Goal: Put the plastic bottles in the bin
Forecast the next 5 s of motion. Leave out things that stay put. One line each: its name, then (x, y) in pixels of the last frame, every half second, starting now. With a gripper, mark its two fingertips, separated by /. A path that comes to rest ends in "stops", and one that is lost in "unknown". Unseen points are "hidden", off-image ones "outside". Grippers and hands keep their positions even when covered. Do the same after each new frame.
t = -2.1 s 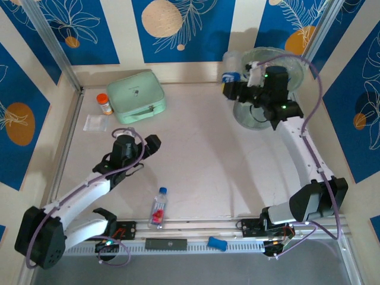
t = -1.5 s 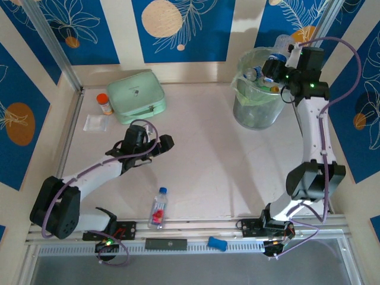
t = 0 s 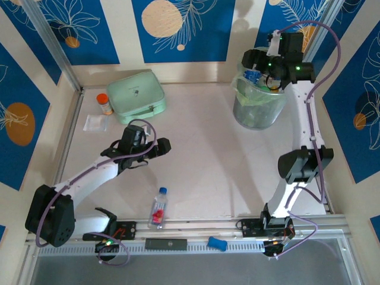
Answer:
blue-capped bottle with red flower label: (158, 209) (158, 209) (158, 209) (157, 209) (159, 196) (164, 167) (168, 150) (169, 148) (172, 147) (184, 138) (200, 122)
robot's left gripper: (151, 151)/(168, 145) (147, 161)/(165, 158) (149, 192)/(169, 194) (153, 203)/(168, 205) (156, 197)/(166, 198) (160, 163)/(168, 159) (164, 146)/(171, 142) (167, 145)/(173, 141) (165, 147)/(174, 140) (145, 143)/(157, 131) (136, 149)/(152, 140)
robot's right gripper: (246, 59)/(264, 64) (206, 103)/(226, 102) (196, 114)/(215, 113) (197, 116)/(216, 116) (198, 118)/(217, 118) (191, 127)/(207, 126) (176, 156)/(188, 151) (169, 161)/(179, 158) (169, 159)/(175, 157) (174, 156)/(180, 155) (195, 134)/(202, 133)

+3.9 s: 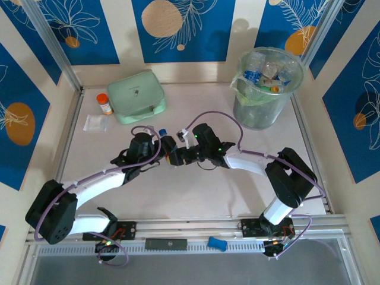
blue-capped bottle with red flower label: (169, 148) (181, 140) (194, 132) (223, 81) (260, 59) (279, 64) (283, 69) (281, 71) stops
robot's left gripper: (166, 146)/(173, 141) (150, 143)/(162, 131) (135, 147)/(150, 137) (146, 155)/(162, 147) (154, 153)/(171, 148) (154, 154)/(171, 149) (157, 152)/(174, 148) (154, 151)/(172, 147) (138, 138)/(158, 135) (116, 135)/(139, 134) (108, 140)/(130, 140)
robot's right gripper: (169, 159)/(175, 157) (172, 156)/(178, 155) (190, 142)/(196, 141) (217, 94)/(225, 93) (259, 61)/(270, 61) (275, 74)/(285, 75) (275, 77)/(289, 77) (272, 65)/(296, 66) (240, 98)/(263, 95) (232, 139)/(252, 138) (240, 134)/(260, 134)

